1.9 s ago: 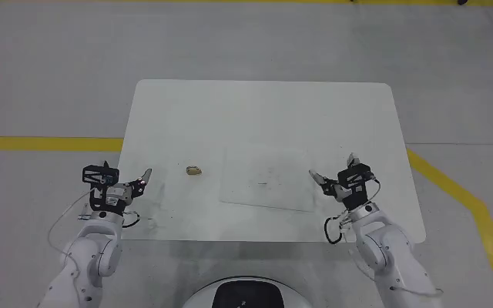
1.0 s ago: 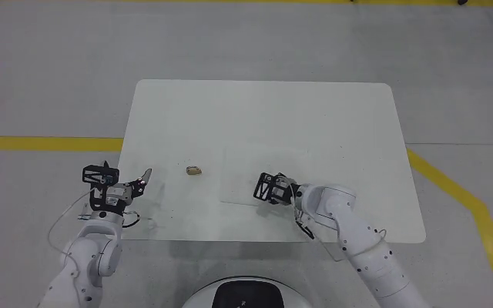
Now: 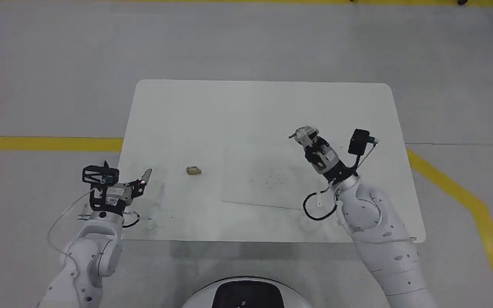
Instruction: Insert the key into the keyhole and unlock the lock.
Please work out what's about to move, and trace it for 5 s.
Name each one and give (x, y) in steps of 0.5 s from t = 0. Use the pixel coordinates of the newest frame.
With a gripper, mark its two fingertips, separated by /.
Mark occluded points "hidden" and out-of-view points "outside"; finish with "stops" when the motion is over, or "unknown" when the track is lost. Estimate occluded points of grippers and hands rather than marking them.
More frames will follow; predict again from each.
small silver key: (293, 136) (302, 135) (277, 133) (266, 146) (258, 157) (255, 157) (251, 153) (249, 151) stops
robot's left gripper: (102, 163)/(153, 171) (101, 162)/(152, 170) (163, 140)/(170, 148) (226, 154)/(253, 176) (250, 161)/(266, 176) (257, 163)/(258, 164) (248, 156)/(249, 156) (248, 155)/(249, 156) (231, 148)/(245, 162) (237, 147)/(247, 157) (244, 148)/(244, 149)
robot's right gripper: (297, 129)/(298, 129) (308, 128)/(308, 128) (282, 126)/(282, 126) (270, 137)/(270, 137) (261, 148)/(261, 148) (259, 149)/(259, 149) (255, 150)/(255, 150) (255, 153)/(255, 153) (256, 151)/(256, 151) (253, 152)/(253, 152) (251, 151)/(251, 151)

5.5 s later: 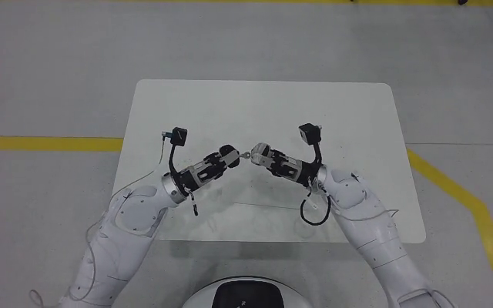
small silver key: (244, 156) (252, 151) (260, 146) (266, 142) (266, 142) (266, 142) (266, 142) (266, 142) (266, 142) (266, 142) (271, 137)
brass padlock: hidden hidden hidden (193, 170) (193, 170) (193, 170) (193, 170) (194, 170) (195, 168) (194, 159) (208, 153)
robot's left gripper: (239, 152)/(239, 152) (242, 156)/(242, 156) (230, 153)/(234, 157) (120, 156)/(156, 166) (159, 157)/(192, 179) (173, 156)/(194, 173) (180, 159)/(194, 170) (187, 160)/(196, 167) (194, 165)/(195, 166) (189, 148)/(189, 148) (195, 155)/(196, 155)
robot's right gripper: (253, 158)/(252, 151) (247, 161)/(247, 159) (246, 165)/(246, 165) (269, 146)/(269, 146) stops

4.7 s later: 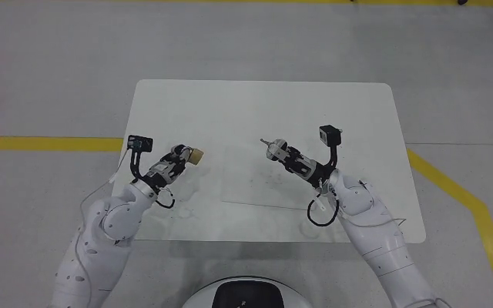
small silver key: (266, 142) (275, 134) (275, 124) (276, 114) (277, 110) (280, 109) (282, 109) (280, 108) (261, 142) stops
brass padlock: (193, 156) (218, 152) (231, 145) (244, 139) (246, 132) (242, 125) (238, 118) (243, 128) (246, 132) (249, 134) (251, 134)
robot's left gripper: (189, 149)/(190, 149) (213, 147)/(214, 147) (232, 132)/(232, 132) (247, 134)/(247, 134) (252, 133)/(252, 133) (250, 126)/(250, 125) (243, 113)/(243, 112) (250, 124)/(250, 124) (248, 129)/(248, 129) (252, 132)/(252, 131) (252, 131)/(252, 131)
robot's right gripper: (269, 146)/(269, 146) (278, 138)/(278, 138) (285, 134)/(284, 134) (287, 116)/(287, 116) (266, 113)/(266, 113) (261, 119)/(261, 119) (283, 113)/(283, 113) (281, 113)/(281, 112) (263, 145)/(263, 144) stops

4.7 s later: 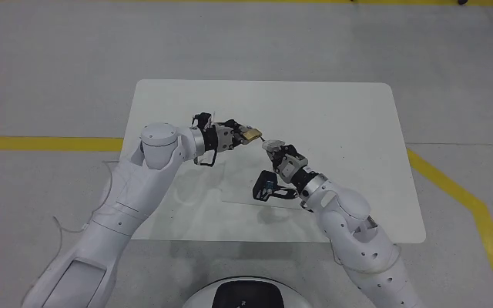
small silver key: (263, 141) (262, 143) (261, 147) (260, 150) (260, 153) (261, 154) (262, 151) (263, 151) (263, 150) (261, 149) (260, 145)
brass padlock: (250, 134) (251, 135) (252, 139) (252, 143) (255, 147) (255, 149) (254, 148) (253, 145) (252, 143) stops
robot's left gripper: (252, 131)/(252, 131) (253, 131)/(253, 131) (253, 135)/(253, 134) (254, 140)/(255, 140) (256, 145)/(257, 144) (257, 148)/(257, 147) (255, 145)/(256, 145) (253, 141)/(254, 141) (253, 139)/(253, 139) (254, 141)/(254, 141) (253, 137)/(253, 136)
robot's right gripper: (265, 143)/(265, 142) (263, 145)/(263, 145) (263, 148)/(263, 148) (261, 152)/(261, 151) (262, 152)/(262, 152) (262, 152)/(262, 152) (263, 157)/(267, 142) (265, 157)/(271, 141) (267, 150)/(267, 150) (264, 148)/(264, 148) (263, 145)/(264, 141)

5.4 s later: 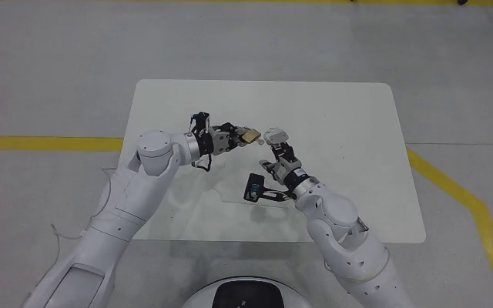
small silver key: (259, 140) (247, 122) (256, 127) (264, 132) (263, 130) (262, 129) (259, 131) (259, 137) (257, 139) stops
brass padlock: (249, 136) (238, 119) (247, 124) (257, 129) (256, 127) (254, 126) (250, 126) (249, 131) (249, 133) stops
robot's left gripper: (250, 132)/(250, 132) (239, 116)/(239, 116) (254, 125)/(253, 125) (259, 127)/(259, 127) (259, 126)/(259, 126) (253, 120)/(253, 119) (249, 120)/(249, 120) (248, 126)/(249, 125) (248, 128)/(248, 127) stops
robot's right gripper: (260, 163)/(273, 128) (260, 157)/(291, 126) (274, 138)/(275, 138) (266, 134)/(266, 133) (267, 131)/(267, 130) (281, 129)/(284, 127) (258, 155)/(299, 116) (253, 148)/(263, 134) (255, 145)/(261, 135) (255, 144)/(259, 136) (257, 141)/(257, 140)

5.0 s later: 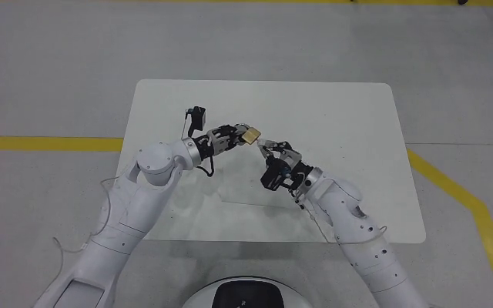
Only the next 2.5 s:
small silver key: (259, 141) (262, 140) (260, 142) (254, 161) (256, 177) (257, 176)
brass padlock: (250, 135) (252, 136) (250, 136) (245, 154) (250, 169) (251, 169)
robot's left gripper: (248, 130)/(248, 129) (248, 131)/(248, 131) (244, 131)/(244, 131) (241, 155)/(241, 155) (242, 164)/(255, 159) (204, 137)/(224, 119)
robot's right gripper: (257, 141)/(257, 140) (261, 141)/(261, 141) (265, 137)/(270, 131) (262, 146)/(296, 116) stops

